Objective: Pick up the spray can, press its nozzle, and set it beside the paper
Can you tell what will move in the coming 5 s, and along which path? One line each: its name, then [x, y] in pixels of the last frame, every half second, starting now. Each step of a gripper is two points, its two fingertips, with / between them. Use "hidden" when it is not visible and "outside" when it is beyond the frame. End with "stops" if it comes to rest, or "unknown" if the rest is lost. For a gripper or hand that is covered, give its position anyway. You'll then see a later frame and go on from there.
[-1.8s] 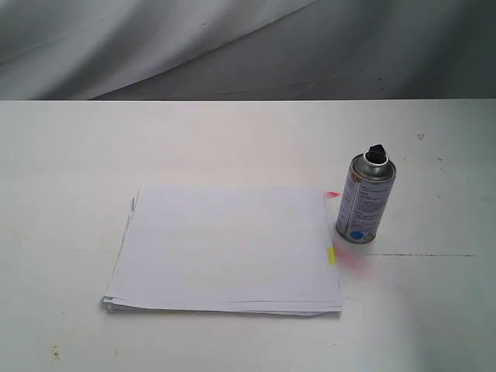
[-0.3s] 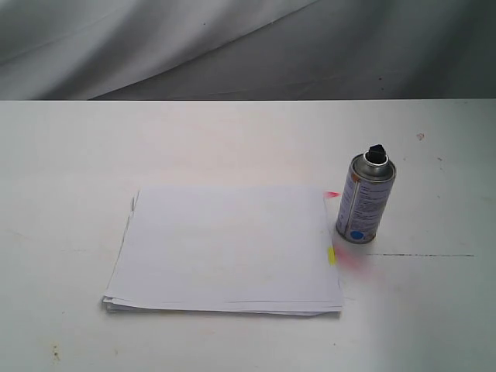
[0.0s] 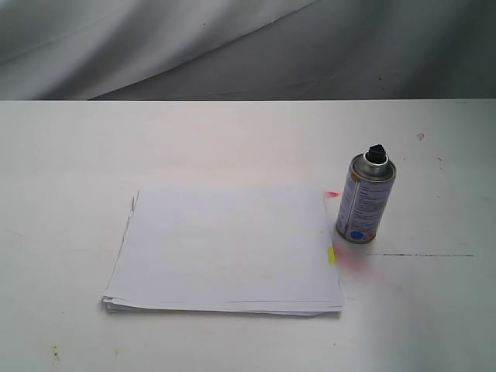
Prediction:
robot's right gripper: outside [487, 122]/[487, 122] [399, 169]/[399, 169] [389, 215]/[389, 215] [392, 223]/[392, 223] [362, 228]/[423, 217] [361, 226]/[427, 218] [351, 216]/[417, 202] [342, 196]/[406, 182] [331, 204]/[390, 191] [329, 201]/[388, 189]

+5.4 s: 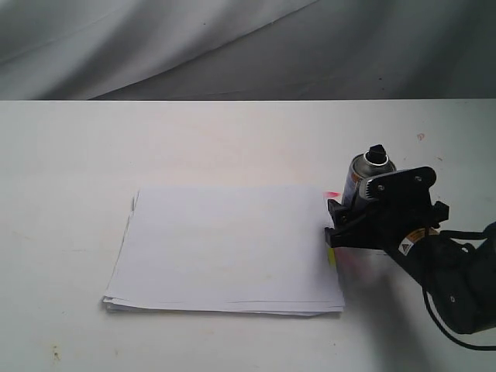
silver spray can with black nozzle: [366, 198] [367, 198] [394, 160] [358, 140] [321, 120] [287, 140] [274, 159] stops
robot's right gripper: [334, 205]/[383, 194] [340, 205]/[380, 196] [368, 179]/[414, 169] [334, 120]/[380, 99] [298, 138]/[327, 94] [273, 169]/[290, 128] [273, 179]/[291, 140] [272, 178]/[289, 138] stops

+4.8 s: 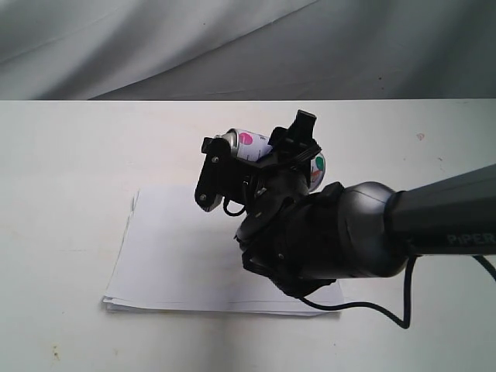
robot's left gripper: outside [87, 61]/[87, 61] [114, 106]/[114, 106] [160, 76]/[160, 76] [177, 132]/[177, 132] [168, 143]/[168, 143] [191, 137]/[191, 137] [191, 143]/[191, 143] [206, 153]/[206, 153] [203, 153]/[203, 153] [210, 156]/[210, 157]

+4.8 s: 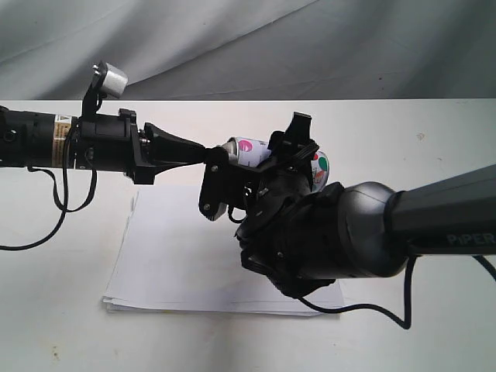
silver spray can with black nozzle: [274, 160] [276, 161] [279, 161] [281, 161] [278, 161] [273, 160] [276, 159] [289, 142] [328, 95] [365, 60] [366, 90]
robot's left gripper: [206, 155]/[206, 155] [210, 157]/[210, 157] [210, 157]/[210, 157] [215, 158]/[215, 158] [214, 158]/[214, 158] [187, 149]/[187, 149] [173, 150]/[173, 150] [174, 149]/[174, 149] [179, 149]/[179, 149] stops
robot's right gripper: [277, 182]/[289, 140] [279, 182]/[291, 141] [279, 182]/[291, 141] [281, 182]/[293, 141] [281, 183]/[293, 141] [277, 182]/[288, 140] [277, 182]/[288, 140] [281, 167]/[305, 127] [291, 77]/[347, 35] [331, 83]/[386, 64] [330, 121]/[370, 98]

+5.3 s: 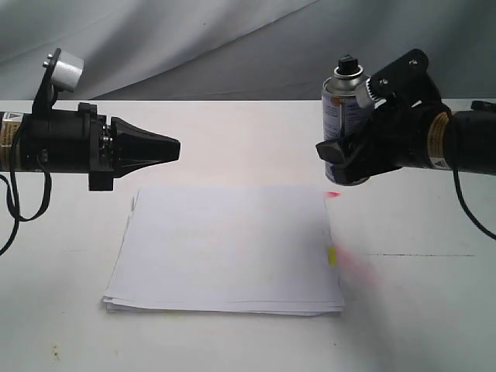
silver spray can with black nozzle: [346, 126] [344, 146] [356, 165] [365, 179] [365, 187] [364, 193] [364, 195] [364, 197] [364, 203] stops
robot's left gripper: [181, 150]/[181, 150] [181, 153]/[181, 153] [181, 158]/[181, 158] [179, 166]/[179, 166] stops
robot's right gripper: [322, 148]/[355, 126] [316, 162]/[346, 143] [334, 188]/[368, 171] [337, 194]/[371, 177] [337, 204]/[371, 189] [339, 213]/[373, 198] [339, 213]/[373, 198] [339, 213]/[373, 198] [335, 209]/[379, 191] [351, 128]/[406, 109] [476, 41]/outside

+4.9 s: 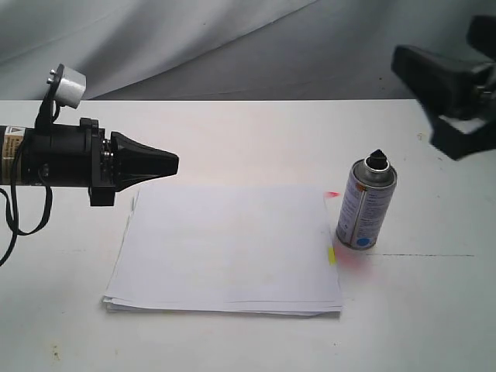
robot's left gripper: [179, 165]/[179, 165] [181, 162]/[181, 162] [181, 162]/[181, 162] [181, 162]/[181, 162] [165, 115]/[165, 115] outside outside outside outside outside outside
robot's right gripper: [418, 51]/[490, 24] outside outside outside outside stops

